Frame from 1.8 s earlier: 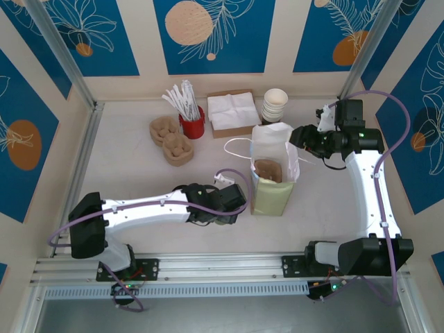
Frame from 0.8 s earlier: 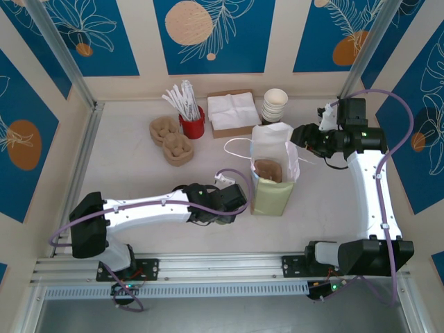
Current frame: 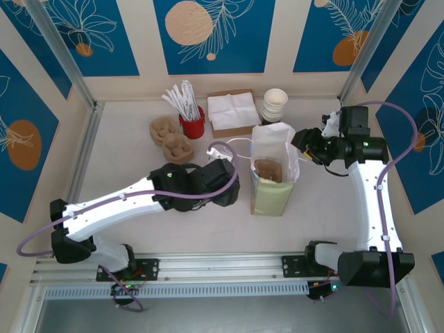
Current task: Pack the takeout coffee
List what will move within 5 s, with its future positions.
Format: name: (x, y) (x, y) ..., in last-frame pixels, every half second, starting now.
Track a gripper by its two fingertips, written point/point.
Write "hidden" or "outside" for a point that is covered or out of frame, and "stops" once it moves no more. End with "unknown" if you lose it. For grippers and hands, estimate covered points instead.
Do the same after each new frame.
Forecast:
green coffee cup with black lid: (225, 191) (229, 171) (243, 155) (245, 150) (240, 143) (232, 142) (229, 150) (234, 156) (242, 160) (247, 163) (250, 165)
paper bag with white handles: (273, 170) (273, 170) (269, 171) (258, 172) (249, 170) (235, 164) (241, 173) (245, 177) (247, 178) stops
brown pulp cup carrier: (268, 179) (268, 179) (267, 179) (262, 180) (257, 180) (240, 176) (245, 184) (247, 187) stops
robot's left gripper: (213, 181)/(231, 187) (208, 163)/(228, 171) (222, 147)/(243, 157) (226, 142)/(247, 150) (221, 136)/(241, 142) (213, 134)/(233, 140) (212, 139)/(231, 144) (218, 149)/(236, 154) (230, 151)/(248, 157) (235, 152)/(252, 158) (240, 154)/(257, 160)
robot's right gripper: (293, 142)/(302, 150) (294, 149)/(298, 154) (286, 157)/(287, 160) (271, 158)/(271, 160) (257, 153)/(257, 155) (253, 144)/(253, 145) (259, 154)/(259, 157) (271, 159)/(276, 169) (283, 145)/(292, 153) (268, 139)/(278, 144) (267, 147)/(270, 149)

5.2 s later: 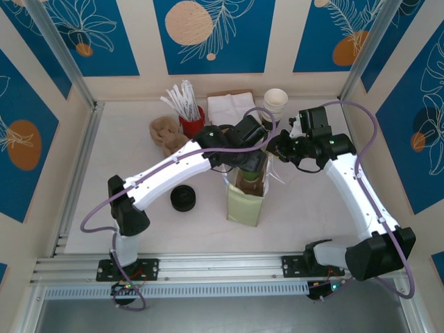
green coffee cup with black lid: (251, 166) (247, 169) (244, 172) (244, 175) (242, 174) (241, 172) (240, 171) (239, 168) (236, 165) (235, 167) (233, 170)
paper bag with white handles: (248, 180) (246, 180) (244, 180) (242, 177) (240, 177) (240, 176) (240, 175) (236, 173) (230, 172) (227, 173) (226, 173)
brown pulp cup carrier: (248, 188) (247, 189) (246, 190) (243, 188) (242, 188) (242, 187) (242, 186) (240, 184) (234, 183) (230, 184) (229, 184)
robot's left gripper: (241, 155)/(258, 161) (238, 156)/(254, 165) (232, 161)/(247, 170) (234, 164)/(249, 174) (231, 161)/(246, 171) (229, 159)/(245, 169) (229, 157)/(245, 167) (228, 154)/(243, 163) (224, 152)/(239, 161) (225, 152)/(240, 160) (223, 159)/(238, 167)
robot's right gripper: (267, 149)/(269, 150) (269, 152)/(276, 159) (268, 133)/(279, 135) (253, 140)/(263, 135) (252, 126)/(260, 119) (249, 133)/(256, 125) (246, 134)/(247, 132) (239, 133)/(240, 132) stops

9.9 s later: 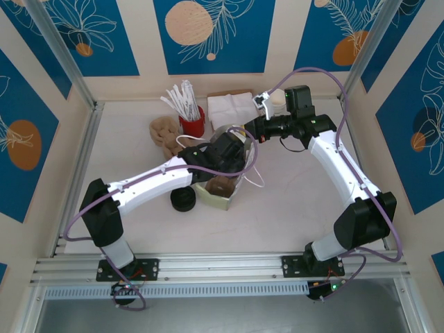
green coffee cup with black lid: hidden hidden hidden hidden (228, 162) (229, 160) (230, 158) (231, 159) (232, 155) stops
paper bag with white handles: (223, 168) (222, 168) (222, 165) (224, 162) (225, 160) (226, 158) (228, 156) (228, 156) (229, 153) stops
brown pulp cup carrier: (225, 176) (224, 176) (225, 175) (225, 173) (226, 172) (226, 172) (227, 171) (227, 171) (228, 167) stops
robot's left gripper: (221, 153)/(236, 162) (221, 153)/(236, 161) (220, 153)/(235, 161) (220, 151)/(235, 157) (223, 147)/(239, 152) (225, 145)/(240, 150) (225, 145)/(240, 150) (225, 144)/(241, 149) (223, 139)/(244, 146) stops
robot's right gripper: (240, 130)/(240, 130) (239, 130)/(239, 130) (237, 130)/(238, 129) (237, 113)/(243, 111) (253, 116)/(262, 114) (267, 123)/(277, 124) (269, 125)/(279, 127) (268, 127)/(278, 129) (257, 128)/(267, 129) (257, 131)/(269, 133) (252, 127)/(265, 130)

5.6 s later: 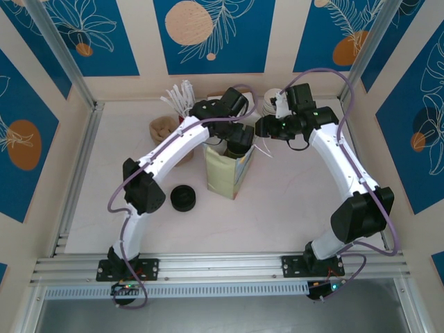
green coffee cup with black lid: (237, 152) (237, 150) (237, 151) (236, 154) (235, 157) (233, 157) (235, 156) (239, 157) (242, 158) stops
paper bag with white handles: (230, 152) (231, 151) (234, 152) (238, 159) (240, 163) (241, 164) (242, 164) (241, 162) (245, 160) (248, 159) (249, 159)
brown pulp cup carrier: (230, 166) (231, 166) (234, 167) (238, 170) (240, 173) (240, 176) (241, 174) (244, 172) stops
robot's left gripper: (221, 132)/(246, 137) (223, 118)/(249, 122) (201, 81)/(229, 84) (183, 87)/(211, 87) (181, 87)/(209, 87) (181, 92)/(209, 91) (181, 95)/(208, 93) (180, 98)/(207, 95) (161, 100)/(189, 93) (149, 98)/(176, 90) (141, 92)/(167, 85)
robot's right gripper: (258, 131)/(269, 132) (258, 126)/(270, 128) (257, 126)/(260, 127) (253, 130)/(255, 130) (251, 134)/(252, 134) (251, 137)/(253, 137) (252, 137)/(253, 137) (249, 131)/(251, 131) (248, 124)/(255, 127) (255, 123)/(266, 129) (273, 114)/(285, 120)

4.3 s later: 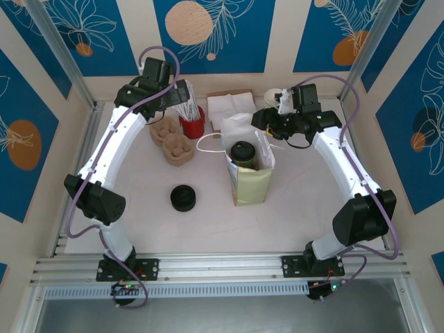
robot's left gripper: (153, 99)/(180, 91) (143, 96)/(170, 89) (140, 93)/(165, 85) (139, 95)/(161, 87) (149, 101)/(164, 93) (156, 104)/(165, 99) (163, 103)/(170, 99) (169, 101)/(170, 100) (159, 100)/(170, 93) (162, 107)/(171, 100) (168, 106)/(170, 105)
robot's right gripper: (251, 123)/(261, 128) (267, 118)/(279, 124) (276, 110)/(288, 115) (276, 107)/(288, 112) (276, 107)/(288, 112) (277, 107)/(289, 112) (277, 107)/(289, 112) (277, 107)/(289, 112) (278, 108)/(290, 114) stops

